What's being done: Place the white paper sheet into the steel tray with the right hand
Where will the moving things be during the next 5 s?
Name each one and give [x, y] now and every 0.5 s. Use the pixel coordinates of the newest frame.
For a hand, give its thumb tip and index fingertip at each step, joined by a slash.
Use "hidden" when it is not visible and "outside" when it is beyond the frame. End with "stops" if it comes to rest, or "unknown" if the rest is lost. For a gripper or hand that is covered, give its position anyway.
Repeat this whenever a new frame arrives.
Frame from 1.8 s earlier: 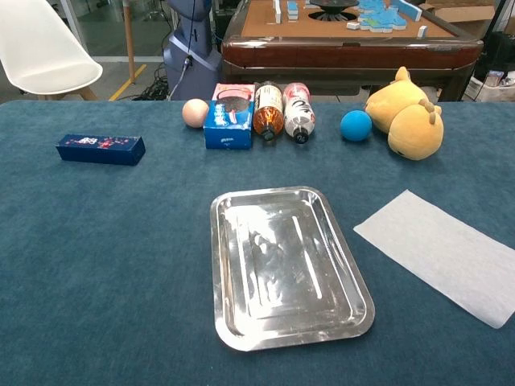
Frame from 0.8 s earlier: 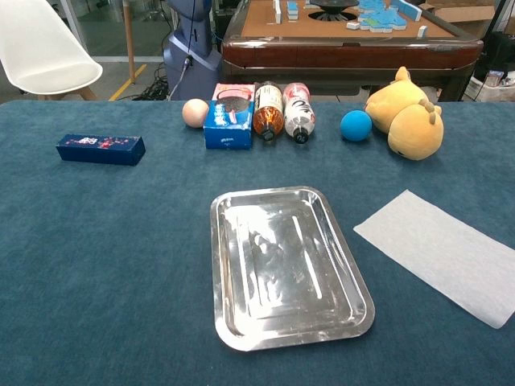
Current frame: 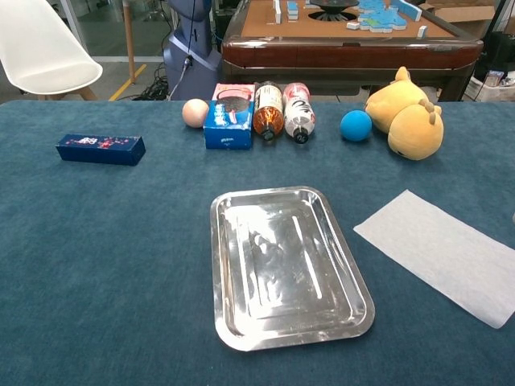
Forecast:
white paper sheet: [450, 252] [450, 252] [450, 252] [450, 252] [447, 249] [439, 240] [429, 227] [424, 212] [418, 192] [383, 172] [341, 156]
right five-fingered robot hand: [513, 285]/[513, 220] [513, 315]/[497, 249] [513, 327]/[483, 262] [513, 325]/[474, 264] [503, 316]/[468, 261] [483, 294]/[466, 255] [473, 269]/[468, 252] [464, 241]/[464, 232] [439, 200]/[447, 196] [393, 162]/[402, 159] [343, 135]/[353, 130]

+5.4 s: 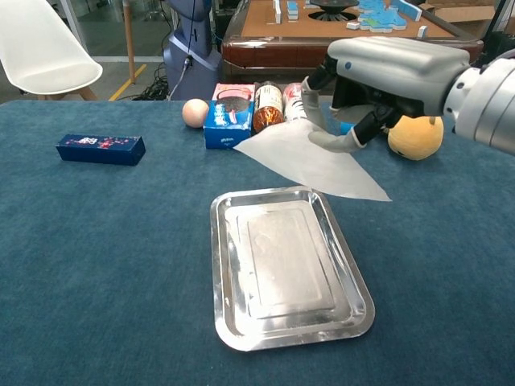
white paper sheet: [312, 159] [296, 190] [297, 206] [297, 211] [296, 215] [295, 225] [293, 238] [287, 258] [286, 263] stops
right five-fingered robot hand: [311, 137]/[322, 131] [290, 173]/[301, 167] [292, 197]/[303, 189] [289, 208]/[300, 201] [290, 217]/[295, 208] [292, 245]/[282, 219] [292, 270]/[262, 223] [290, 279]/[248, 220] [348, 241]/[314, 186] [421, 192]/[401, 144] outside

